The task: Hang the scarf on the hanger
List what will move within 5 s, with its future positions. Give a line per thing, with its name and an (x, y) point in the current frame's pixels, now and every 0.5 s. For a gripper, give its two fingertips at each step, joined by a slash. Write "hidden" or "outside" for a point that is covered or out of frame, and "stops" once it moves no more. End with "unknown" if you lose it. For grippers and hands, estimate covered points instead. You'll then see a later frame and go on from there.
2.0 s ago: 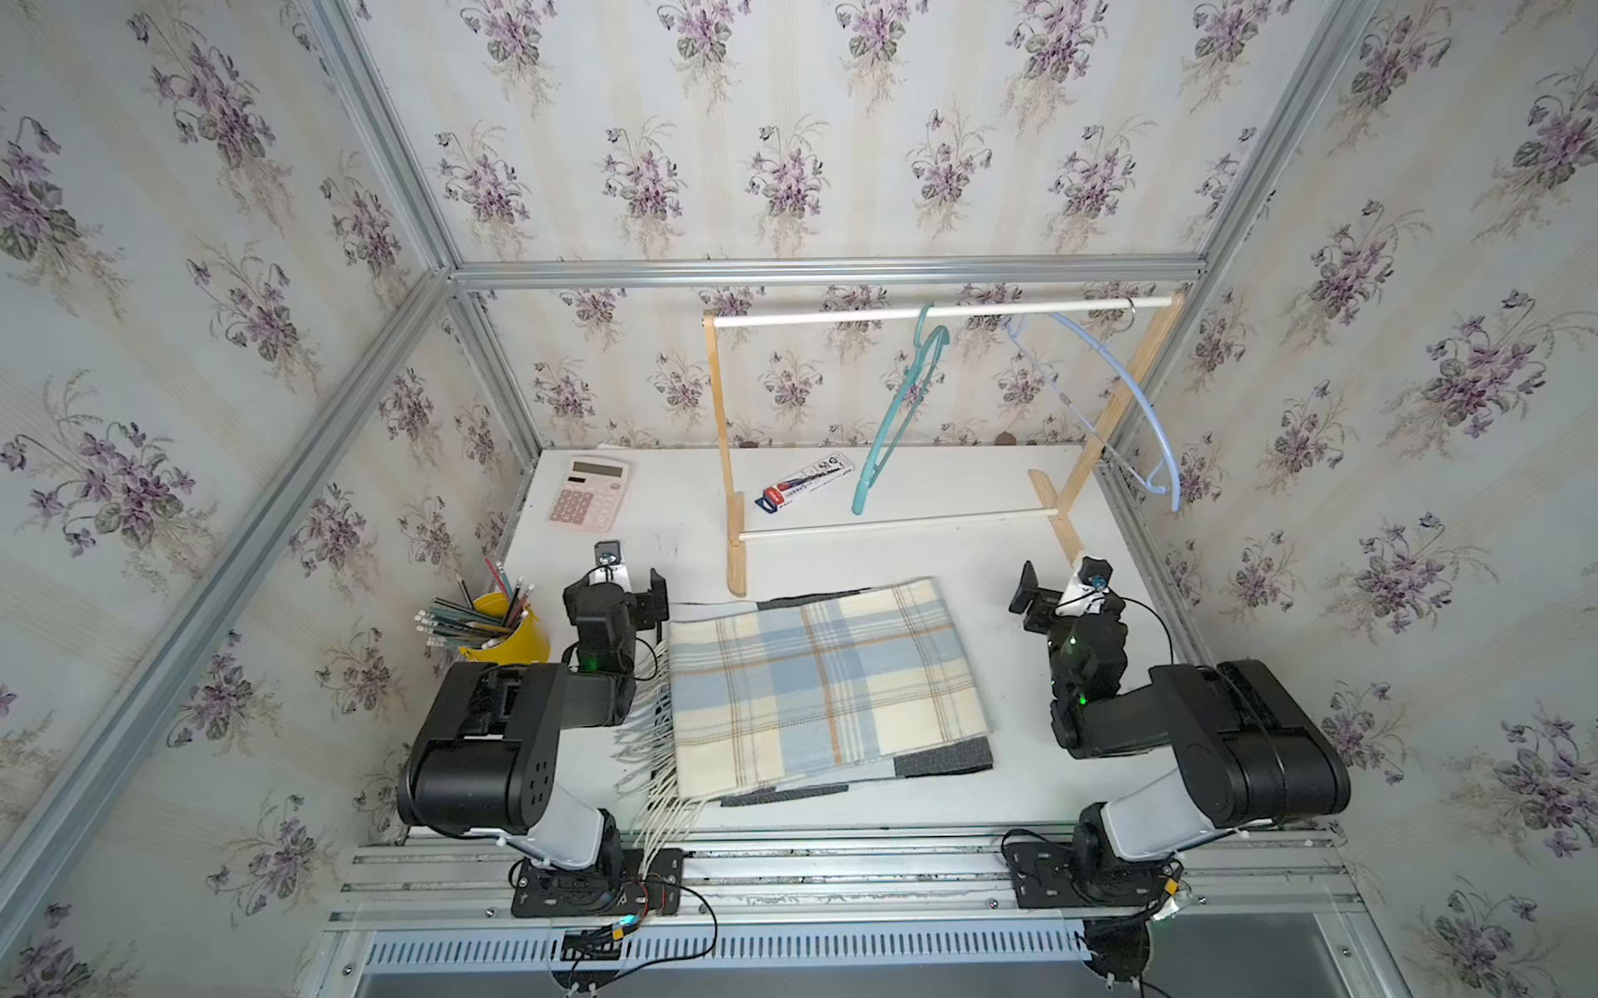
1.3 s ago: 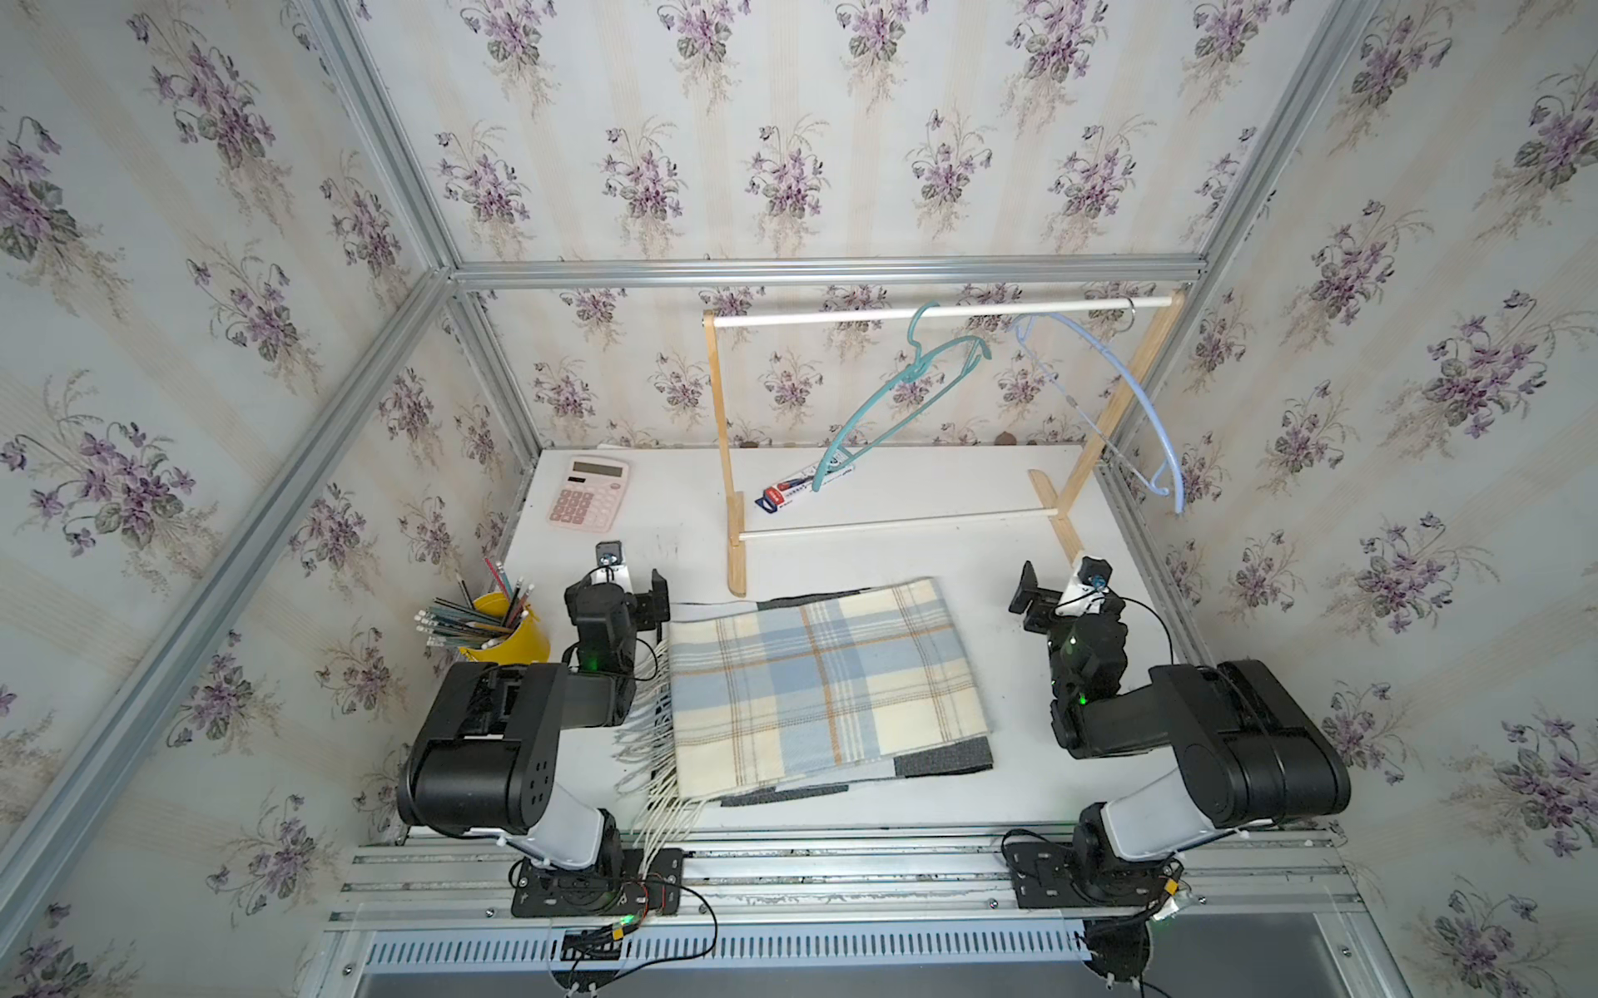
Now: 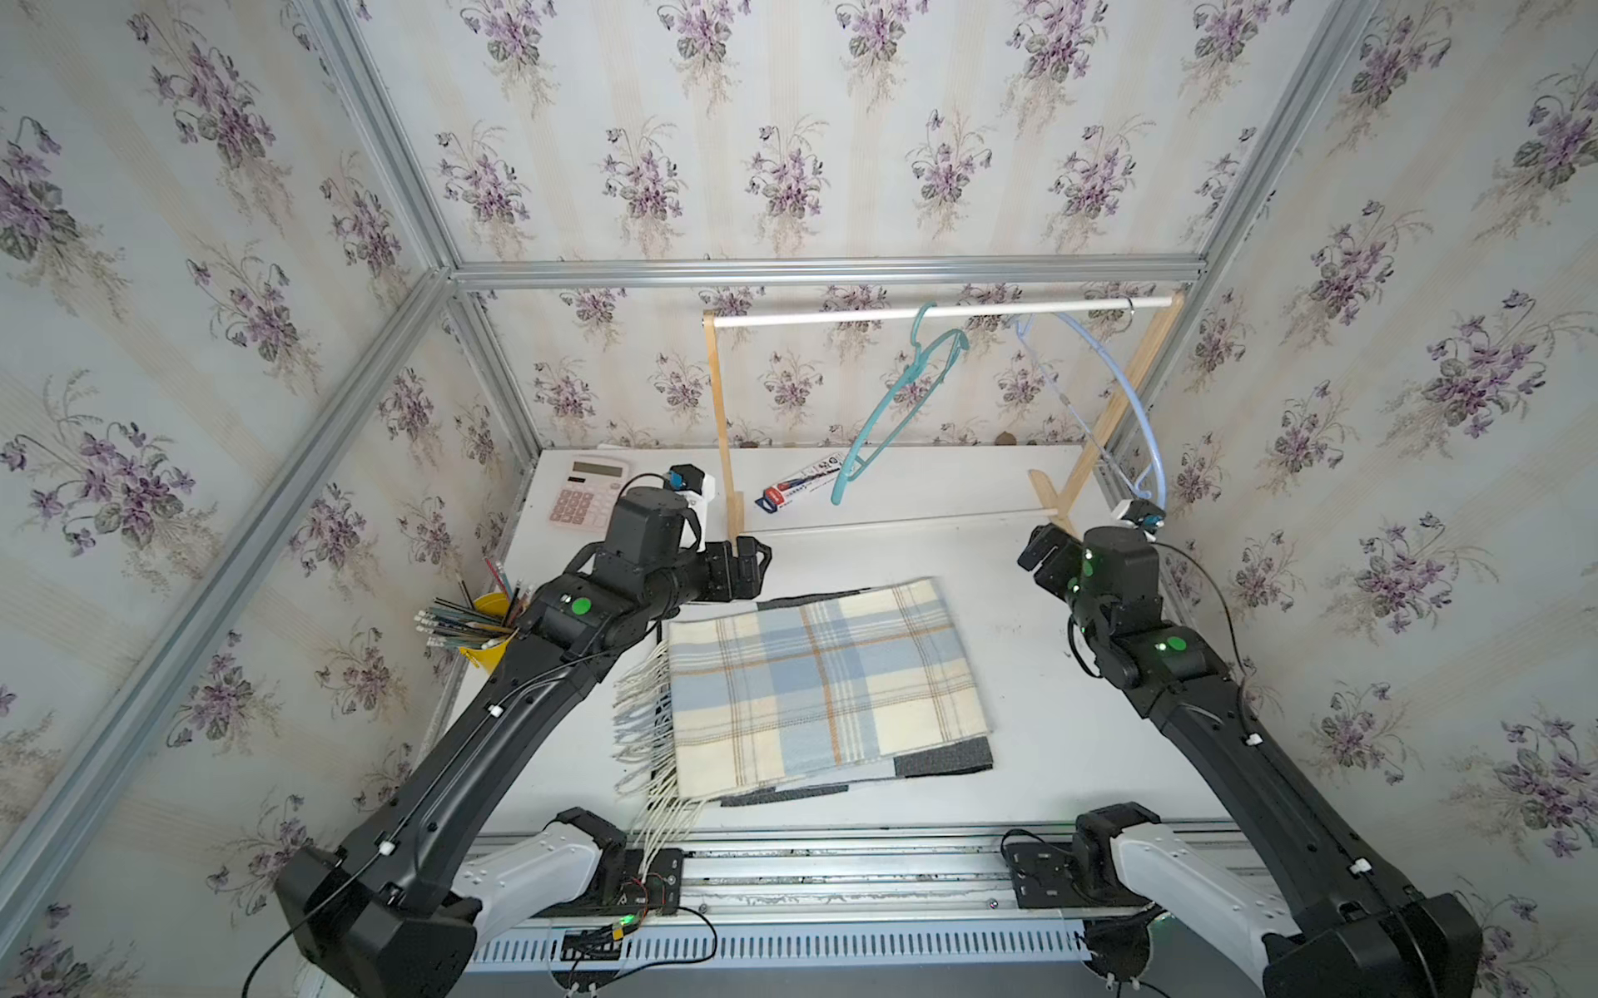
teal plastic hanger: (899, 409) (899, 412) (901, 412) (901, 414) (899, 414) (906, 402) (892, 421) (839, 535) (853, 578) (862, 610) (865, 624)
robot's left gripper: (711, 554)/(770, 553) (735, 610)/(790, 604) (769, 549)/(828, 548) (840, 445)/(894, 459) (869, 419)/(917, 435) (896, 420)/(903, 423) (881, 424)/(888, 427) (803, 607)/(809, 610) (833, 675)/(839, 677) (845, 677)/(852, 679) (814, 644)/(873, 659)
robot's right gripper: (1038, 530)/(1094, 565) (1082, 388)/(1153, 405) (1072, 390)/(1140, 403) (1033, 506)/(1079, 536) (1005, 545)/(1050, 573) (1013, 543)/(1058, 571) (1014, 545)/(1060, 574) (971, 580)/(1000, 604) (868, 589)/(877, 614) (852, 572)/(855, 581) (855, 577)/(856, 579)

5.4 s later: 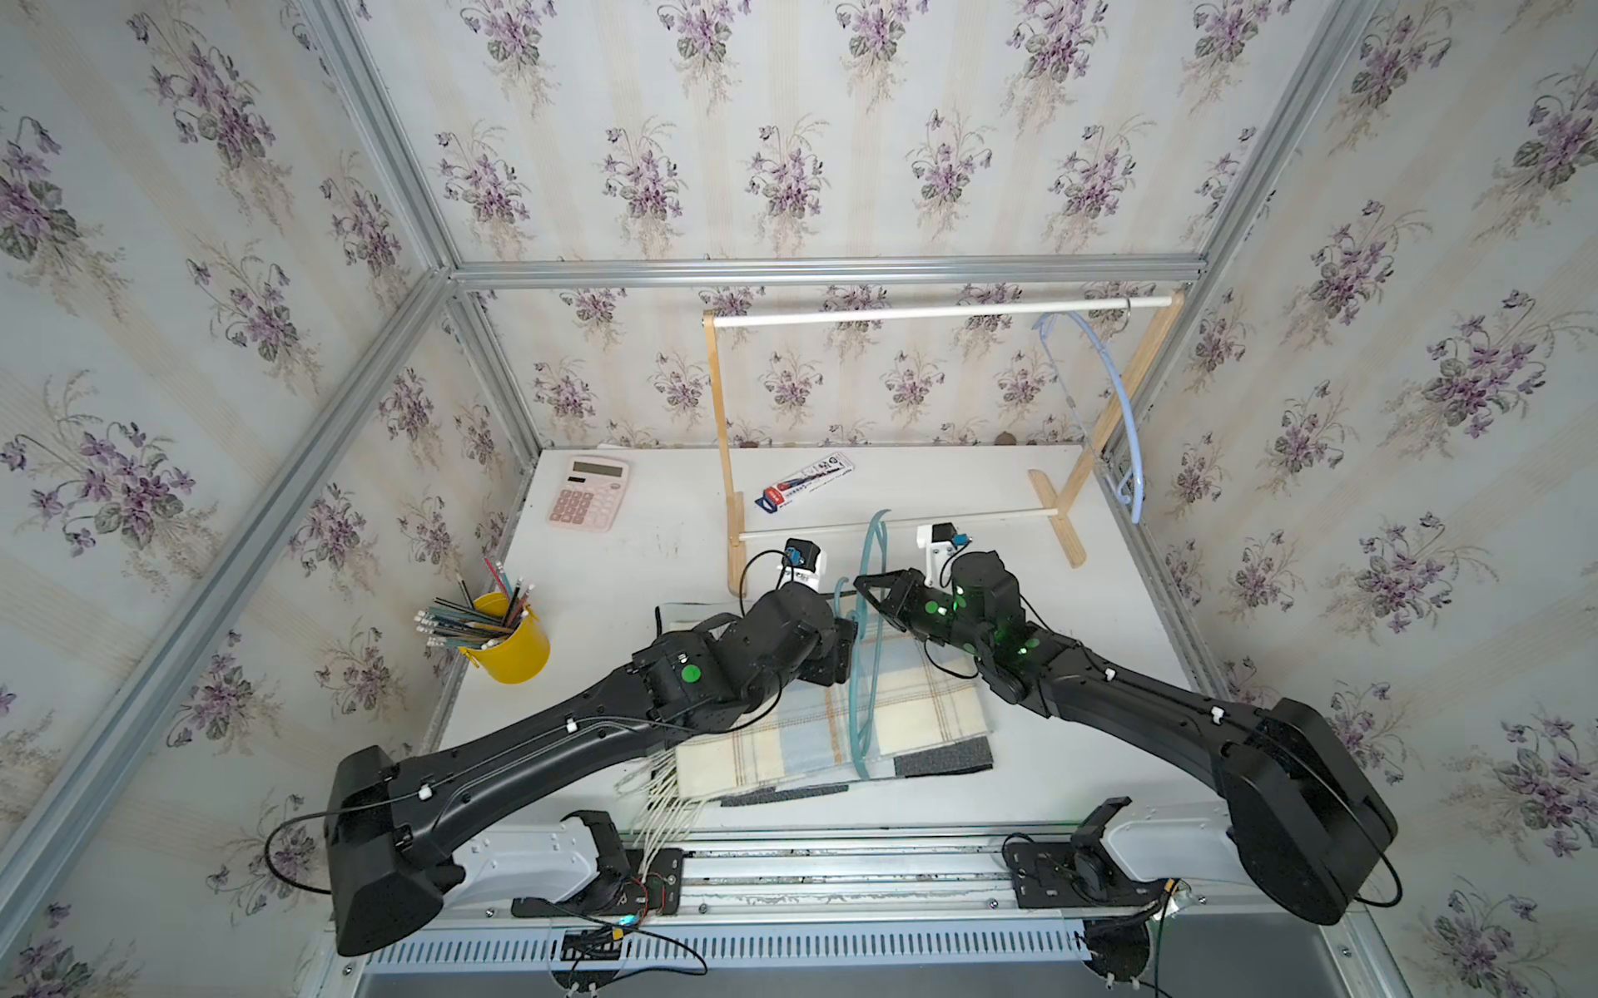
teal plastic hanger: (866, 636) (865, 642) (842, 652) (796, 696) (816, 694) (819, 694) (812, 695) stops
cream and blue plaid scarf: (811, 691) (811, 691) (811, 691) (811, 691) (811, 691) (814, 686) (789, 693) (773, 697) stops
robot's left gripper: (805, 617)/(856, 628) (826, 614)/(844, 617) (801, 601)/(806, 601) (749, 651)/(753, 649) (762, 654)/(766, 652) (756, 656)/(760, 654) (750, 661)/(754, 659) (750, 664)/(754, 662) (756, 660)/(760, 658) (746, 664)/(749, 662) (774, 636)/(778, 635)
robot's right gripper: (857, 582)/(859, 584) (856, 590)/(858, 592) (859, 566)/(890, 577) (965, 630)/(1000, 642) (953, 646)/(974, 654) (964, 631)/(967, 632) (860, 654)/(861, 654) (800, 669)/(802, 670) (767, 662)/(770, 665) (789, 635)/(813, 653) (858, 640)/(892, 645)

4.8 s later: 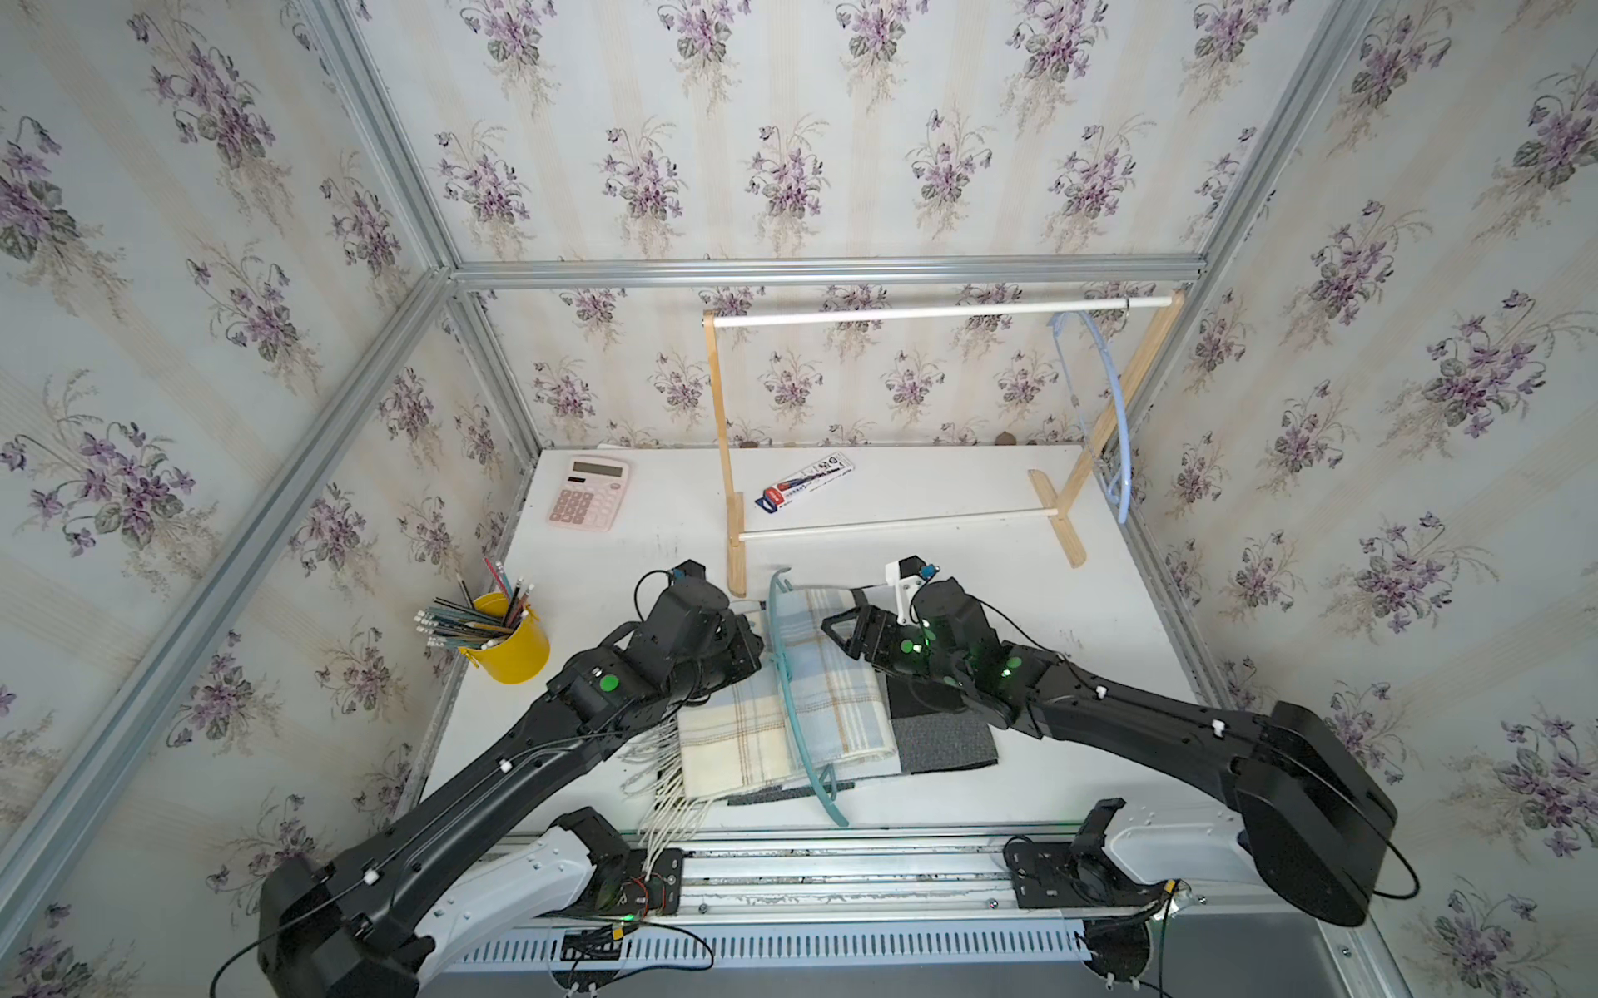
teal plastic hanger: (796, 699) (809, 691) (821, 683) (832, 676) (834, 676) (836, 676) (840, 674) (844, 674) (851, 671) (854, 669) (858, 638)
robot's left gripper: (759, 645)/(763, 643) (803, 614)/(808, 613) (818, 608)/(822, 607) (811, 605)/(815, 604) (817, 609)/(821, 608) (818, 608)/(823, 607) (819, 608)/(823, 607) (795, 607)/(849, 591) (730, 674)/(786, 655) (779, 686)/(818, 668) (801, 652)/(803, 651)
robot's right gripper: (823, 626)/(853, 640) (861, 703)/(898, 688) (829, 703)/(869, 681) (816, 664)/(840, 655) (840, 686)/(872, 672) (825, 689)/(855, 668) (827, 665)/(835, 661) (834, 664)/(841, 661) (857, 664)/(864, 662) (857, 663)/(863, 661) (860, 649)/(868, 647)

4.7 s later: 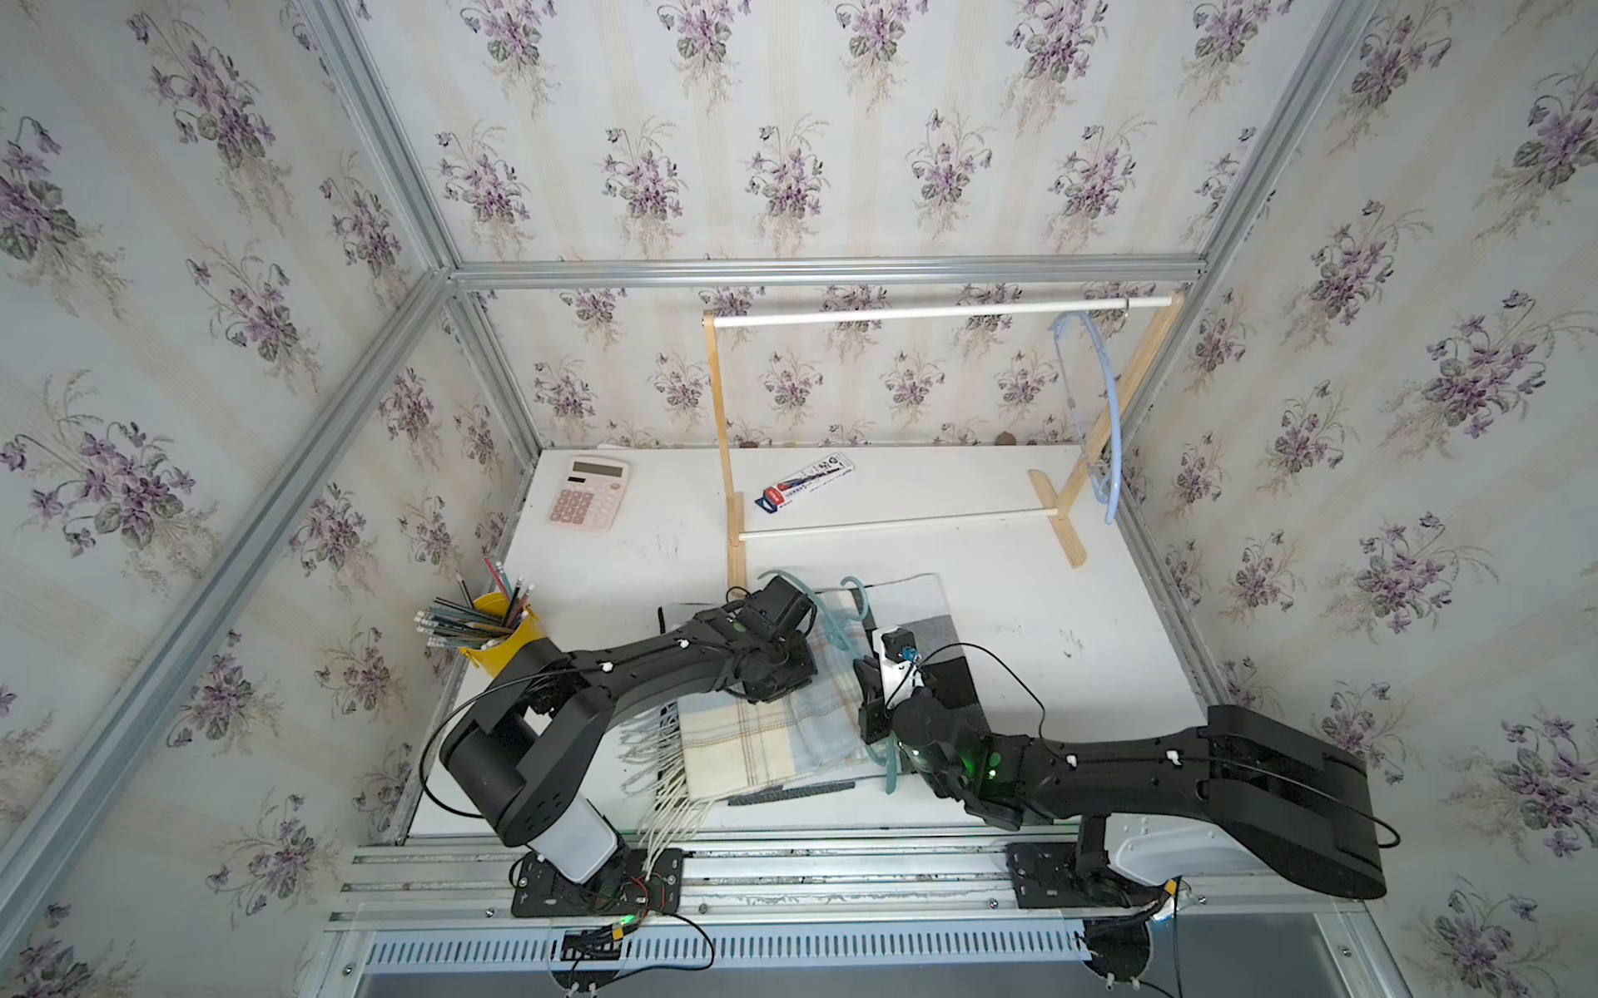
teal plastic hanger: (854, 669) (861, 617) (862, 587) (863, 586) (871, 600) (884, 617) (896, 635) stops
cream and blue plaid scarf: (756, 699) (762, 679) (766, 661) (770, 652) (786, 652) (810, 654) (834, 656) stops
robot's left gripper: (796, 683)/(807, 677) (782, 629)/(784, 627) (745, 587)/(748, 586) (751, 547)/(753, 546) (722, 613)/(724, 612) (745, 639)/(748, 638) (785, 642)/(787, 640) (767, 665)/(770, 664) stops
robot's right gripper: (857, 663)/(863, 660) (875, 628)/(882, 626) (896, 588)/(902, 586) (882, 604)/(888, 602) (909, 577)/(913, 576) (933, 540)/(937, 539) (953, 539)/(956, 538) (950, 624)/(972, 642) (923, 623)/(939, 644) (908, 621)/(919, 641) (901, 617)/(906, 629)

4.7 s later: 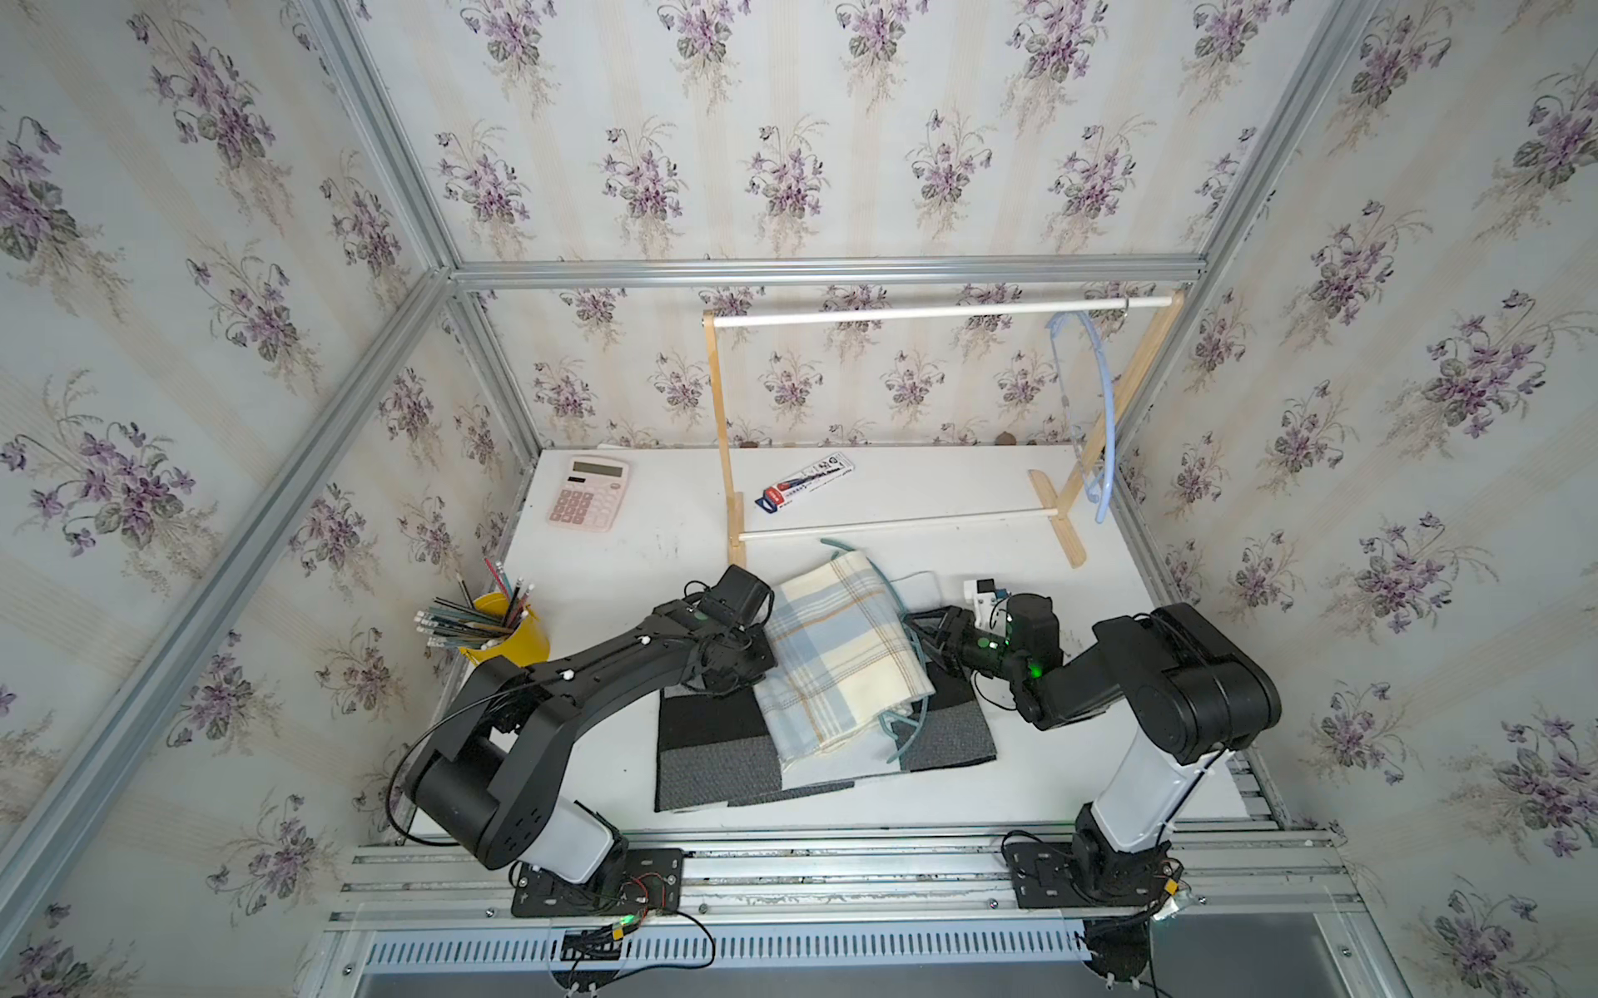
teal plastic hanger: (891, 636) (889, 632) (887, 628) (887, 622) (891, 621) (913, 599) (934, 565) stops
cream and blue plaid scarf: (836, 656) (836, 656) (836, 656) (836, 656) (836, 656) (844, 644) (858, 620) (867, 600) (864, 594) (857, 595) (849, 596)
robot's left gripper: (758, 674)/(761, 673) (757, 674)/(760, 673) (757, 676)/(759, 674) (756, 677)/(759, 676) (755, 677)/(757, 676) (759, 658)/(761, 657) (771, 646)/(774, 644) (790, 569)/(792, 568) (808, 518)/(810, 517) (852, 490)/(854, 488) (771, 582)/(773, 580)
robot's right gripper: (904, 620)/(912, 637) (900, 616)/(904, 627) (903, 606)/(912, 622) (906, 596)/(906, 597) (904, 603)/(904, 604) (935, 560)/(937, 561) (939, 532)/(942, 533) (959, 504)/(962, 504) (943, 513)/(946, 514) (937, 513)/(940, 514) (949, 510)/(952, 511)

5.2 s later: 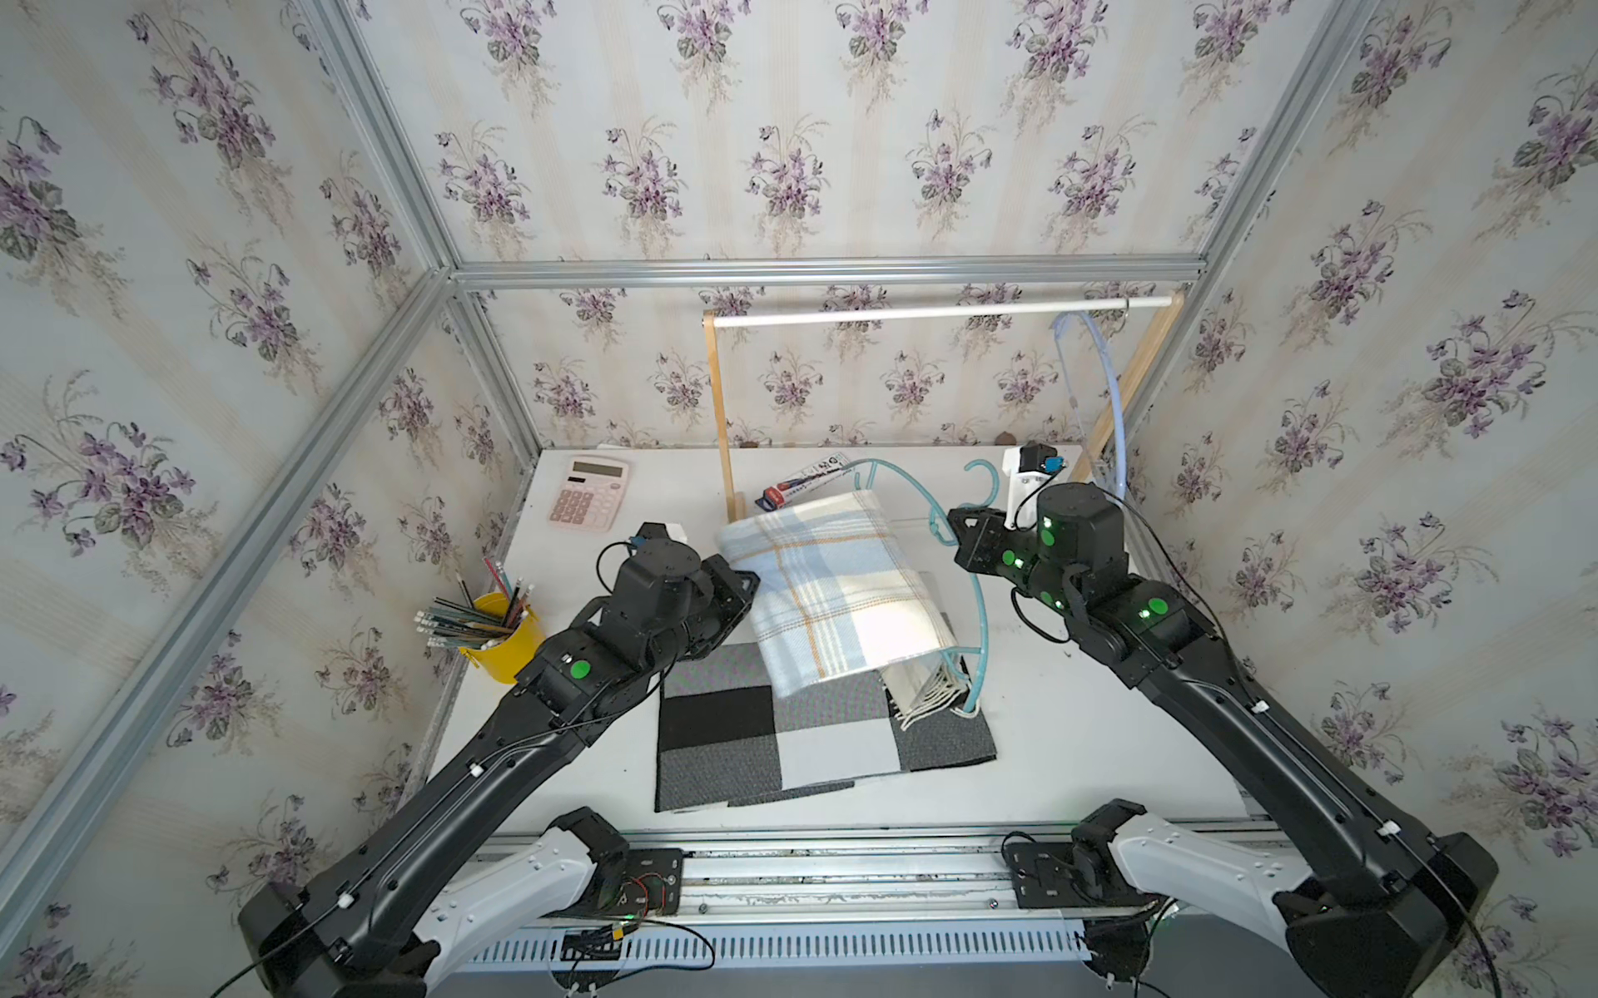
cream and blue plaid scarf: (846, 596) (846, 596) (854, 596) (865, 589) (868, 584) (845, 590) (849, 594) (853, 591) (858, 593) (873, 598) (904, 593)
robot's left gripper: (754, 578)/(755, 576) (738, 590)/(740, 588) (778, 548)/(780, 546) (843, 476)/(844, 474) (804, 527)/(806, 524) (741, 583)/(743, 580) (771, 588)/(773, 586) (789, 534)/(791, 531) (788, 615)/(790, 613) (800, 641)/(806, 633) (773, 621)/(809, 586)

